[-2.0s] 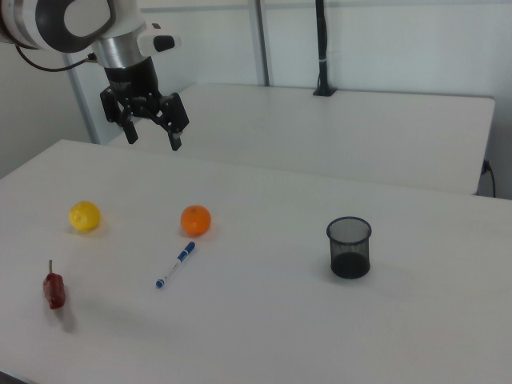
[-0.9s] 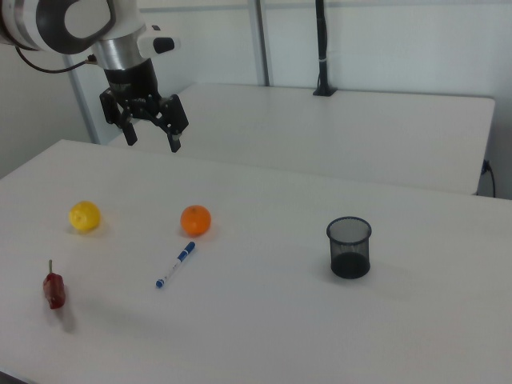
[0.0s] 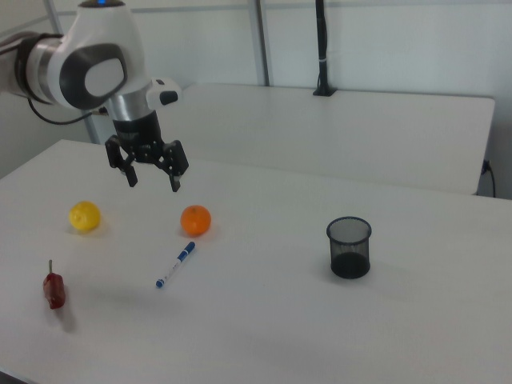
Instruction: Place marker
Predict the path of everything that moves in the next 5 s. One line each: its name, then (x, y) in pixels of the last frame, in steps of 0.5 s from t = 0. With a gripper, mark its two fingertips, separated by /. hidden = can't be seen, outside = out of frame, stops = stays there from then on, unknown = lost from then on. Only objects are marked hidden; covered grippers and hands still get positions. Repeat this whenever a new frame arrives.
blue and white marker: (176, 265) (176, 265) (176, 265) (176, 265) (177, 265) (178, 265) (178, 259) (176, 244) (183, 210) (192, 173) (234, 164)
gripper: (177, 190)/(138, 186) (188, 212)/(152, 208) (194, 231)/(162, 227) (196, 251)/(173, 248) (194, 259)/(180, 258) (191, 263)/(180, 263) (188, 263)/(183, 262) (186, 244)/(181, 244) (181, 197)/(175, 196) (189, 165)/(183, 163) (248, 140)/(242, 138)

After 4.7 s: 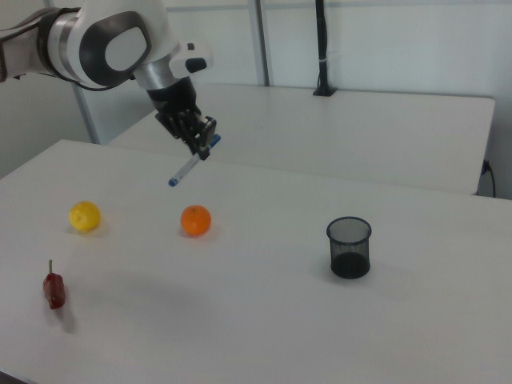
blue and white marker: (195, 160) (255, 166) (315, 172) (352, 183) (353, 204) (349, 231) (349, 238) stops
gripper: (205, 159)/(200, 157) (273, 135)/(267, 133) (339, 152)/(333, 150) (363, 178)/(357, 175) (363, 194)/(358, 191) (365, 207)/(353, 201) (371, 205)/(343, 190) (362, 192)/(331, 174) (285, 184)/(256, 165) (195, 159)/(168, 144) (158, 155)/(126, 145)

